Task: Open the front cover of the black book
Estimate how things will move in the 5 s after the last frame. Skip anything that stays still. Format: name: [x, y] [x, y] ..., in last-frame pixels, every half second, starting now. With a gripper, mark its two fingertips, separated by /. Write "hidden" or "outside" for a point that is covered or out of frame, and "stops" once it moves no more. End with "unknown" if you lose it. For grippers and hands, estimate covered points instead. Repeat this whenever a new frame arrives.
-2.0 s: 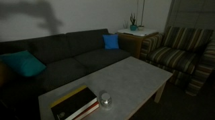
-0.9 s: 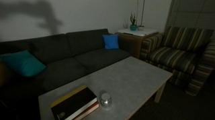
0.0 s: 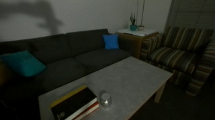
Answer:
gripper: outside outside outside outside outside outside [30, 31]/[21, 31] [30, 27]/[21, 28] [49, 38]/[37, 37] [66, 75]/[55, 66] [73, 95]/[63, 83]

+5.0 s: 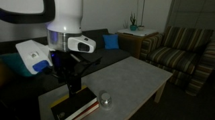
gripper: [73, 95]/[63, 83] [75, 95]/[64, 83] [78, 101]/[67, 88] [82, 111]/[72, 97] [84, 111]/[74, 97] [93, 114]/[83, 101] [97, 119]/[87, 106] [96, 119]/[90, 111] [93, 115]/[91, 113] [90, 113]/[90, 113] [88, 114]/[88, 113]

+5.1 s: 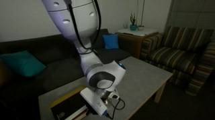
gripper: [88, 114]/[88, 114] [90, 114]/[90, 114] [89, 109]/[89, 109] [88, 107]/[88, 107] [88, 107]/[88, 107] [88, 106]/[88, 106] [87, 105]/[87, 104] [86, 102]/[86, 102] [86, 100]/[86, 100] [85, 99]/[85, 99] [81, 95]/[81, 95]

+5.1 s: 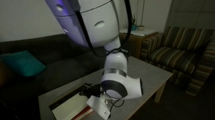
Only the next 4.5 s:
black book: [72, 103] [72, 103] [72, 103] [72, 103] [71, 101] [70, 99] [67, 95] [67, 95] [70, 98] [70, 98]
gripper: [80, 95]/[80, 94] [79, 93]/[79, 93] [80, 93]/[80, 93] [78, 91]/[77, 90] [74, 88]/[74, 88] [73, 87]/[72, 87] [74, 82]/[74, 82] [77, 83]/[77, 83] [82, 85]/[82, 85] [80, 85]/[80, 84]

